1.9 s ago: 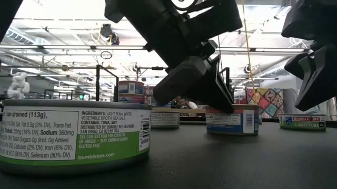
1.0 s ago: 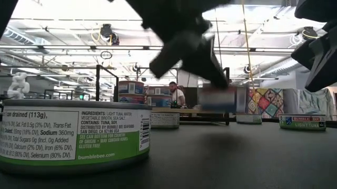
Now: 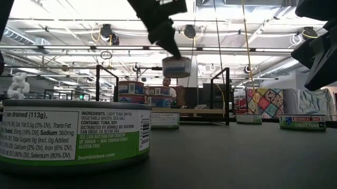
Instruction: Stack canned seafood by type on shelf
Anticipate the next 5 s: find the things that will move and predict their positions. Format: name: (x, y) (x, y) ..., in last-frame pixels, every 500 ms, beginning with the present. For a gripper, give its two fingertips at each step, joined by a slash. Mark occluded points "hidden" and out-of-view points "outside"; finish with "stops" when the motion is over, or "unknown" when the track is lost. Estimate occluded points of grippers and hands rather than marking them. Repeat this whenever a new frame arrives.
blue and pink seafood can: (176, 67) (164, 85) (160, 88) stops
left gripper: (178, 59)/(180, 59) (166, 77)/(168, 77) (162, 82)/(164, 81) (159, 84)/(162, 82) (151, 77)/(157, 75) (131, 60)/(140, 59) (111, 43)/(123, 43) (82, 55)/(93, 55) (57, 76)/(65, 75) (53, 98)/(57, 97) (43, 111)/(51, 109)
right gripper: (311, 91)/(304, 87) (311, 90)/(304, 86) (311, 90)/(304, 86) (311, 90)/(304, 86) (305, 85)/(299, 81) (291, 72)/(286, 69) (276, 60)/(273, 56) (256, 59)/(252, 54) (238, 63)/(235, 58) (239, 74)/(236, 70) (240, 77)/(236, 73)

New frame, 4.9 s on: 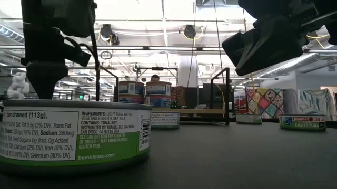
green tuna can: hidden hidden hidden hidden hidden (83, 85) (149, 77) (185, 85) (189, 90) (189, 99) (189, 102)
left gripper: (44, 109)/(52, 108) (40, 116)/(49, 114) (37, 121)/(46, 119) (36, 118)/(46, 116) (42, 101)/(50, 100) (79, 77)/(83, 76) (147, 70)/(148, 71) (184, 81)/(185, 81) (187, 86)/(188, 86) (187, 96)/(188, 95) (187, 100)/(188, 99)
right gripper: (240, 76)/(236, 71) (240, 82)/(236, 78) (241, 85)/(236, 81) (241, 85)/(236, 80) (242, 86)/(237, 81) (245, 90)/(240, 85) (260, 103)/(255, 99) (270, 96)/(267, 92) (251, 78)/(249, 74) (243, 78)/(241, 74) (241, 79)/(239, 76)

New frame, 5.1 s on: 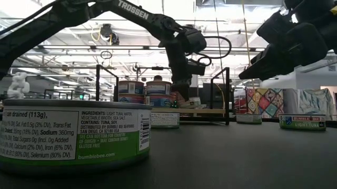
left gripper: (186, 101)/(188, 100) (187, 100)/(187, 99) (194, 99)/(189, 99) (194, 101)/(187, 100) (190, 96)/(185, 95) (173, 74)/(171, 72) (155, 51)/(157, 48) (147, 55)/(148, 52) (145, 76)/(142, 73) (124, 107)/(120, 103) (121, 117)/(117, 114)
right gripper: (241, 79)/(239, 76) (242, 81)/(240, 77) (243, 83)/(241, 80) (243, 84)/(241, 81) (247, 85)/(244, 81) (261, 87)/(256, 82) (275, 89)/(268, 82) (273, 86)/(266, 80) (258, 81)/(254, 77) (216, 92)/(213, 88) (194, 106)/(192, 103)

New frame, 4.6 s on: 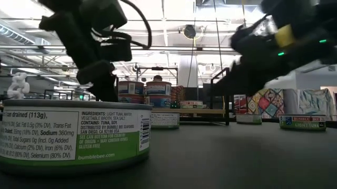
green tuna can: (160, 119) (158, 119) (157, 119) (151, 116) (147, 111) (143, 107) (135, 107) (136, 107) (145, 107) stops
left gripper: (119, 113)/(114, 110) (122, 118)/(117, 115) (124, 123)/(121, 121) (122, 122)/(119, 120) (120, 122)/(117, 120) (120, 121)/(117, 119) (117, 94)/(116, 90) (120, 66)/(122, 59) (138, 80)/(141, 76) (141, 83)/(146, 72) (135, 93)/(144, 83)
right gripper: (205, 95)/(203, 91) (191, 109)/(189, 106) (177, 122)/(175, 120) (171, 112)/(169, 109) (164, 103)/(163, 100) (155, 80)/(153, 77) (157, 82)/(154, 79) (160, 87)/(157, 84) (163, 94)/(161, 91) stops

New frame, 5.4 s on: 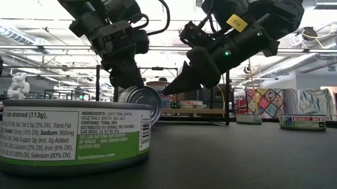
green tuna can: (140, 107) (145, 105) (146, 88) (171, 51) (195, 67) (195, 92) (193, 101) (193, 102) stops
left gripper: (132, 92)/(142, 87) (136, 87)/(142, 84) (139, 71)/(144, 70) (164, 38)/(167, 36) (192, 59)/(195, 58) (193, 85)/(196, 84) (191, 96)/(193, 96) stops
right gripper: (164, 95)/(162, 92) (166, 96)/(164, 93) (207, 67)/(205, 64) (244, 78)/(241, 76) (244, 75)/(242, 72) (242, 76)/(240, 74) (239, 78)/(236, 76) stops

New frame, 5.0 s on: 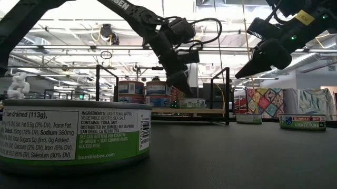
left gripper: (189, 98)/(194, 97) (172, 56)/(175, 58) (116, 38)/(129, 43) (60, 46)/(65, 51) (9, 70)/(14, 72) (3, 88)/(8, 89) (9, 100)/(14, 99) (9, 105)/(15, 104) (9, 106)/(15, 105) (5, 109)/(12, 107) (0, 112)/(7, 111)
right gripper: (237, 78)/(235, 76) (237, 74)/(235, 71) (237, 50)/(235, 46) (239, 40)/(237, 36) (242, 54)/(238, 49) (242, 55)/(238, 50) (242, 55)/(239, 50) (242, 55)/(238, 50) (242, 55)/(238, 50) (236, 59)/(233, 54) (229, 64)/(226, 59)

